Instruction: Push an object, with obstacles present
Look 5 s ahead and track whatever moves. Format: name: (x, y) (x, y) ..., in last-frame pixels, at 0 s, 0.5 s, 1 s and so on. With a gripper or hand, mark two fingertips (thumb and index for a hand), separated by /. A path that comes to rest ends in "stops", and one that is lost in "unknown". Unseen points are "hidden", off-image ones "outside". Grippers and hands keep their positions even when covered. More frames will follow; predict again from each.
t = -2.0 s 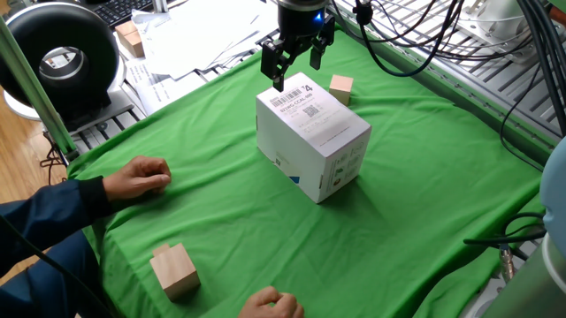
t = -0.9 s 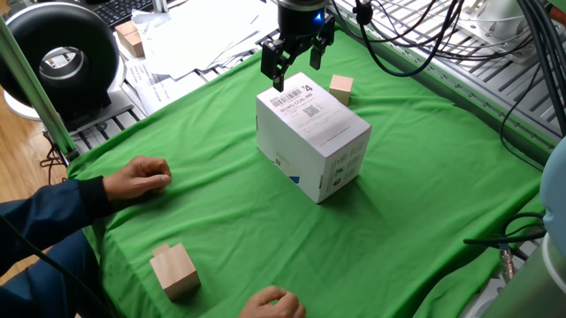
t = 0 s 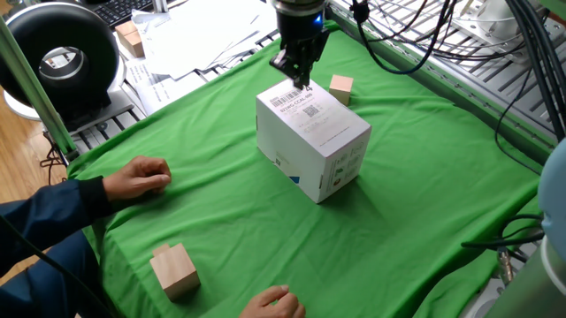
hand on the left: (170, 179)/(169, 173) (170, 179)/(169, 173) (170, 180)/(169, 173) (170, 180)/(169, 174) (170, 180)/(169, 174) (170, 180)/(169, 174) (170, 180)/(169, 174) (170, 180)/(169, 174) (178, 167)/(188, 163) (233, 110)/(251, 92) (322, 95)/(334, 79)
gripper: (303, 85)/(303, 85) (312, 78)/(313, 78) (316, 75)/(316, 75) (311, 76)/(311, 76) (312, 74)/(312, 73) (316, 74)/(316, 74) (344, 55)/(344, 55) (354, 57)/(354, 57) (361, 56)/(361, 55) (364, 57)/(364, 57) (363, 62)/(363, 62)

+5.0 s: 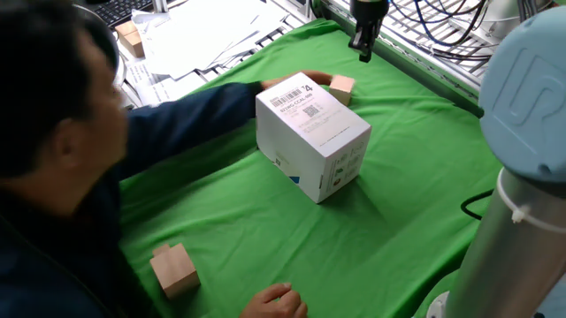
hand on the left: (322, 95)/(334, 79) (302, 93)/(318, 80) (253, 124)/(266, 116) (204, 155)/(214, 151) (165, 180)/(171, 180) stops
gripper: (364, 61)/(364, 60) (362, 65)/(362, 65) (365, 73)/(365, 72) (365, 83)/(371, 74) (364, 88)/(370, 79) (360, 90)/(366, 80) (358, 89)/(364, 80) (362, 83)/(367, 74) (361, 80)/(368, 72) (360, 79)/(367, 70) (360, 87)/(367, 78)

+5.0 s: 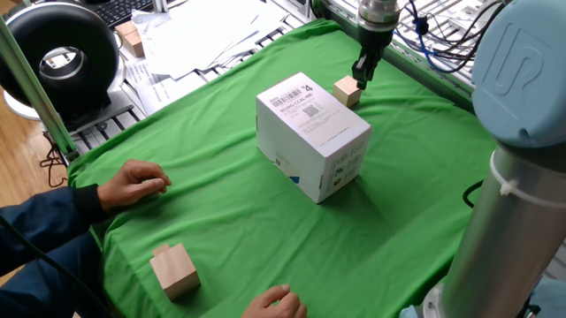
small wooden cube: (348, 91) (346, 90) (344, 88) (342, 87) (339, 86) (337, 86) (330, 83) (329, 82) (327, 81) (326, 81) (319, 79)
gripper: (360, 88)/(367, 79) (357, 93)/(363, 85) (354, 96)/(360, 87) (358, 93)/(364, 85) (357, 92)/(362, 83) (345, 94)/(351, 86) (336, 93)/(342, 84) (336, 88)/(341, 80) (339, 88)/(343, 80) (336, 87)/(340, 78) (329, 86)/(333, 78)

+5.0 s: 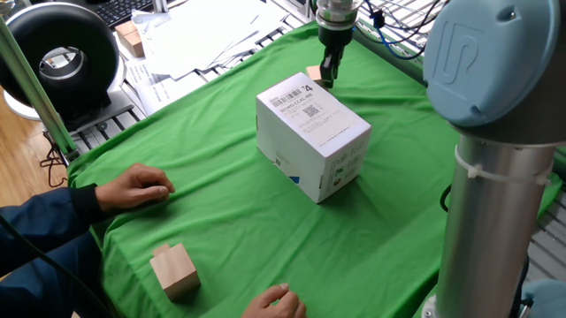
small wooden cube: (319, 79) (313, 79) (303, 78) (299, 78) (297, 78) (297, 78) (297, 78) (297, 79) (293, 79) (286, 82) (276, 87)
hand on the left: (167, 191)/(173, 190) (167, 191)/(173, 190) (167, 191)/(173, 190) (167, 191)/(173, 190) (167, 191)/(173, 190) (167, 191)/(173, 190) (167, 191)/(173, 190) (167, 191)/(173, 190) (166, 189)/(173, 189) (166, 186)/(172, 186) (158, 179)/(164, 178)
gripper: (327, 86)/(331, 78) (319, 85)/(324, 77) (307, 86)/(313, 78) (308, 82)/(313, 73) (319, 70)/(321, 61) (313, 70)/(311, 61) (314, 72)/(310, 64) (313, 73)/(308, 63) (306, 76)/(301, 67) (298, 83)/(293, 73) (289, 87)/(284, 78)

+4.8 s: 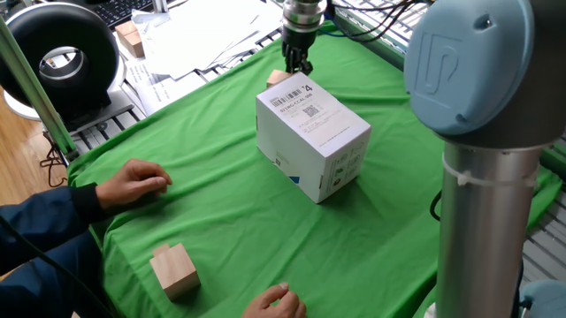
small wooden cube: (279, 85) (270, 90) (260, 96) (254, 100) (253, 101) (252, 101) (248, 104) (239, 110) (231, 116) (225, 122) (220, 127)
hand on the left: (164, 182)/(171, 182) (148, 175)/(155, 172) (122, 175)/(130, 172) (110, 175)/(119, 171) stops
gripper: (293, 85)/(288, 75) (283, 90)/(279, 80) (274, 95)/(270, 85) (267, 100)/(264, 90) (269, 99)/(266, 89) (272, 100)/(266, 90) (270, 100)/(263, 91) (260, 106)/(254, 96) (248, 114)/(243, 103) (239, 122)/(235, 111) (237, 125)/(233, 114)

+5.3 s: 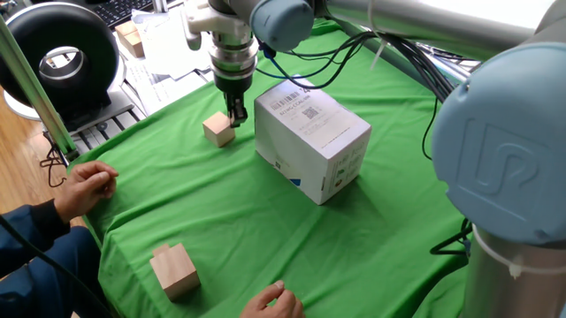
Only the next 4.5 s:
gripper: (236, 127)/(233, 116) (238, 126)/(235, 116) (240, 111)/(241, 100) (242, 96)/(245, 88) (241, 96)/(246, 88) (233, 94)/(239, 88) (215, 96)/(221, 91) (207, 110)/(216, 104) (205, 107)/(213, 100) (201, 110)/(210, 104)

